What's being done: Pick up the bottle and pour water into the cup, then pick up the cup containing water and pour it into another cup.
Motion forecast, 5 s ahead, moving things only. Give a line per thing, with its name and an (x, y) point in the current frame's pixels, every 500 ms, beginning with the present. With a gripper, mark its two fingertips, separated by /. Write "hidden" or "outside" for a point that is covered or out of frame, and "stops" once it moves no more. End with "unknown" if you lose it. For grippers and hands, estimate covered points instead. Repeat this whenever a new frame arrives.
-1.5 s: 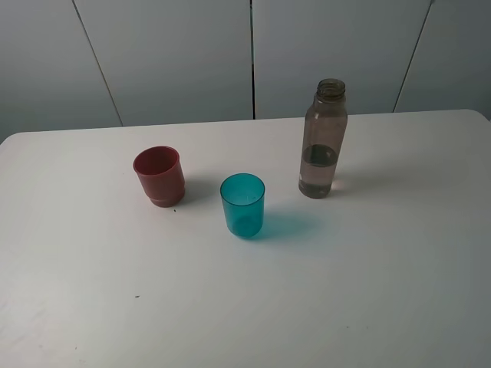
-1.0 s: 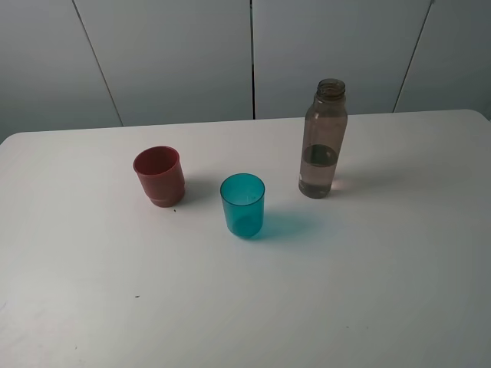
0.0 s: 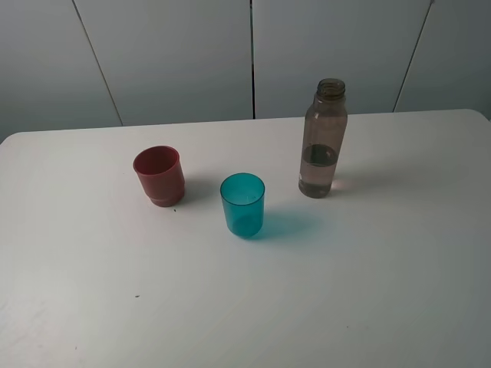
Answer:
black robot gripper: outside outside (387, 134)/(439, 128) (358, 145)/(411, 136) (330, 156)/(382, 144) (315, 154)/(363, 141) (303, 148)/(348, 134) (295, 140)/(337, 126) (287, 133)/(330, 120) (289, 131)/(323, 121) (290, 132)/(320, 122)

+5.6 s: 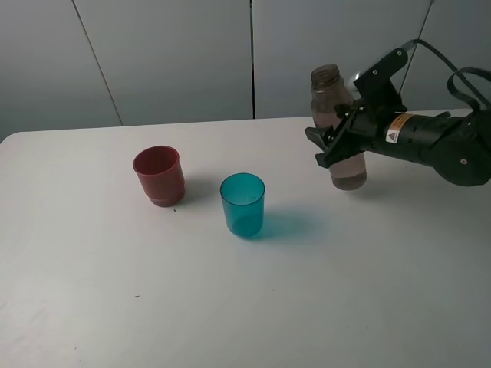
smoky transparent bottle: (338, 130) (340, 131) (327, 138) (321, 142) (319, 141) (317, 135) (314, 127) (314, 123) (314, 118) stops
black robot gripper: (305, 131)/(335, 110) (307, 141)/(331, 110) (299, 155)/(314, 119) (297, 164)/(303, 123) (299, 165)/(297, 125) (300, 161)/(291, 121) (301, 153)/(286, 114) (301, 150)/(284, 111) (302, 146)/(282, 108) stops

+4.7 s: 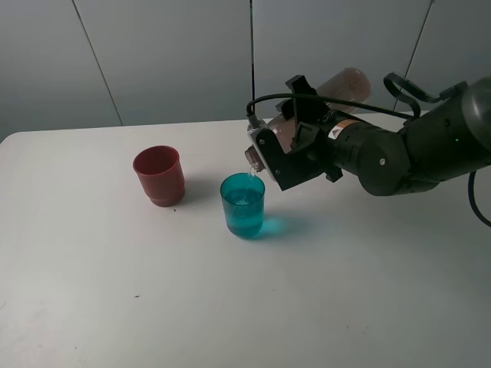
smoky transparent bottle: (312, 117) (312, 117) (310, 116) (304, 136) (319, 136) (338, 132) (347, 127) (348, 130) (352, 132) (359, 133) (359, 133)
black robot gripper: (302, 144)/(279, 107) (302, 144)/(279, 107) (300, 143)/(277, 107) (289, 159)/(281, 116) (298, 149)/(306, 115) (310, 134)/(334, 113) (316, 121)/(349, 108) (312, 124)/(355, 107) (317, 106)/(367, 85) (329, 67)/(385, 42) (310, 87)/(370, 61)

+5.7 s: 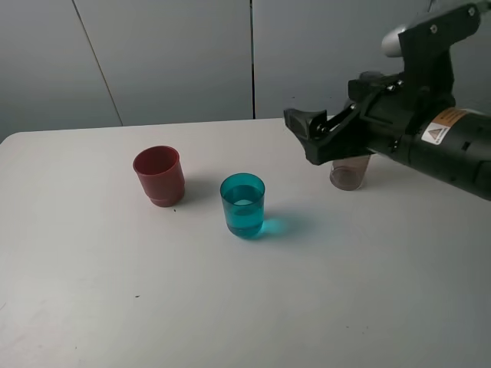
black robot gripper: (285, 114)/(349, 87) (275, 170)/(329, 132) (265, 225)/(309, 178) (251, 227)/(291, 180) (249, 228)/(289, 183) (243, 213)/(281, 169) (247, 216)/(281, 169) (243, 231)/(273, 184) (240, 220)/(270, 173) (238, 224)/(266, 177) (234, 221)/(261, 174)

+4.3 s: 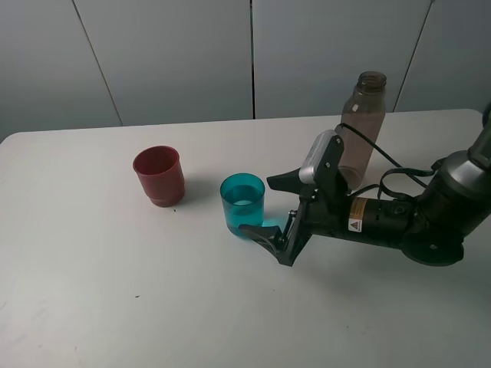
teal transparent cup: (243, 205) (243, 205) (243, 205) (243, 205) (243, 205) (243, 205) (243, 205) (242, 205) (242, 205) (242, 205) (247, 184)
black robot gripper: (239, 227)/(267, 179) (236, 221)/(264, 174) (232, 222)/(257, 175) (227, 222)/(252, 175) (228, 223)/(250, 180) (226, 218)/(247, 179) (227, 219)/(247, 182) (228, 220)/(248, 184) (229, 221)/(248, 186) (229, 221)/(249, 186) (233, 200)/(253, 167)

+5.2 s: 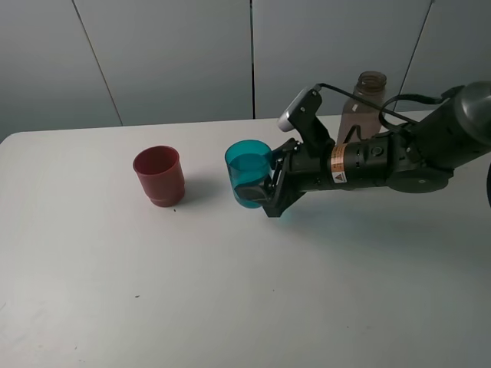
teal transparent cup: (249, 173) (237, 167) (231, 151) (224, 135) (218, 128) (213, 126) (207, 123) (199, 120) (196, 116) (189, 116) (188, 115)
black robot gripper: (235, 189)/(255, 157) (222, 183)/(244, 152) (216, 168)/(237, 137) (209, 153)/(231, 122) (204, 147)/(225, 115) (200, 144)/(219, 112) (196, 142)/(213, 110) (189, 140)/(205, 107) (187, 136)/(200, 102) (180, 138)/(191, 101) (179, 140)/(187, 99)

